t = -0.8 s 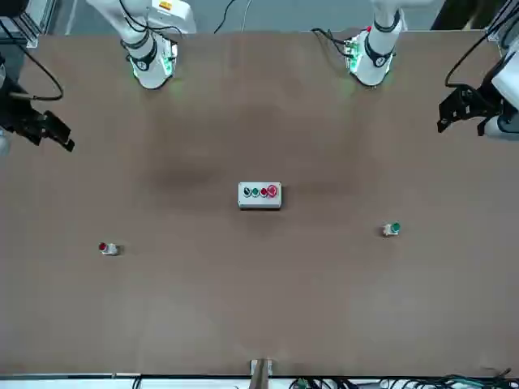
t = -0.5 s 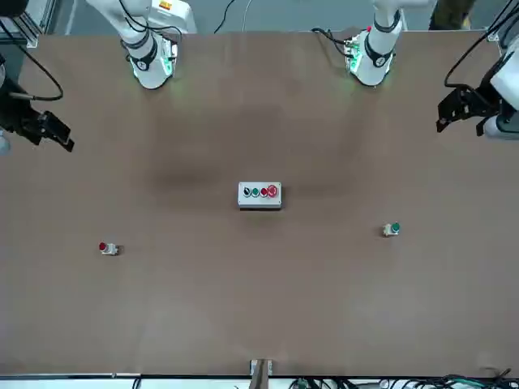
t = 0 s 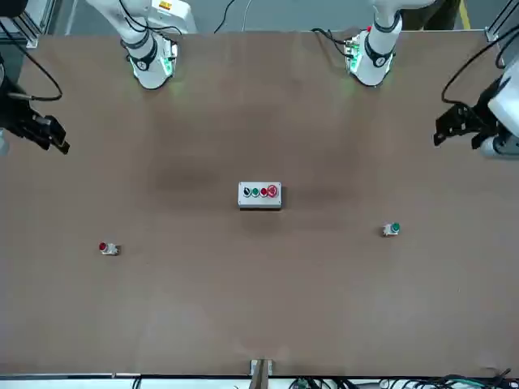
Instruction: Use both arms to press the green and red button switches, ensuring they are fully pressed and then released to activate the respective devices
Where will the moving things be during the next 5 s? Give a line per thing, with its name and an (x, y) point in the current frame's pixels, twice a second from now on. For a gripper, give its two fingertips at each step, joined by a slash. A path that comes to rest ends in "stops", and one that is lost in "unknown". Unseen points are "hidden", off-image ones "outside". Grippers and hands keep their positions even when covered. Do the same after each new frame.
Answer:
left gripper: (66, 154)/(68, 149) (58, 162)/(61, 158) (75, 194)/(76, 190) (75, 214)/(77, 210) (84, 234)/(85, 231) (92, 243)/(93, 241) (99, 242)/(99, 241) (101, 244)/(102, 242) (103, 246)/(104, 244) stops
right gripper: (436, 146)/(435, 142) (427, 188)/(425, 184) (417, 204)/(415, 201) (406, 211)/(405, 207) (400, 218)/(398, 216) (396, 226)/(394, 224) (396, 227)/(394, 225) stops

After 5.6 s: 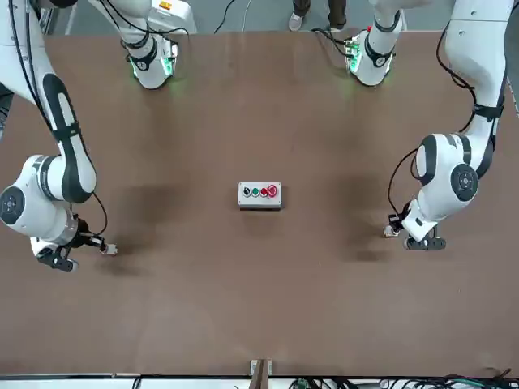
left gripper: (104, 249)/(105, 246) (104, 249)/(105, 246) (104, 249)/(105, 246) (104, 248)/(105, 246) (102, 248)/(103, 245) (99, 247)/(100, 244) (96, 246)/(97, 243) (93, 238)/(95, 234) (91, 229)/(92, 224) (88, 219)/(90, 214) (77, 187)/(78, 182)
right gripper: (396, 231)/(394, 229) (396, 230)/(394, 228) (396, 230)/(394, 228) (396, 229)/(394, 227) (396, 228)/(395, 226) (397, 227)/(395, 224) (398, 226)/(396, 223) (411, 207)/(410, 204) (428, 184)/(426, 180) (444, 161)/(443, 156) (446, 147)/(444, 142)

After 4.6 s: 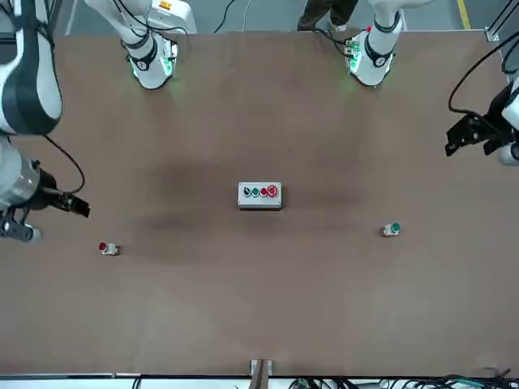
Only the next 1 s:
left gripper: (88, 217)/(89, 212) (74, 179)/(75, 174) (71, 169)/(73, 165)
right gripper: (448, 156)/(446, 152) (445, 144)/(444, 139) (445, 141)/(444, 137)

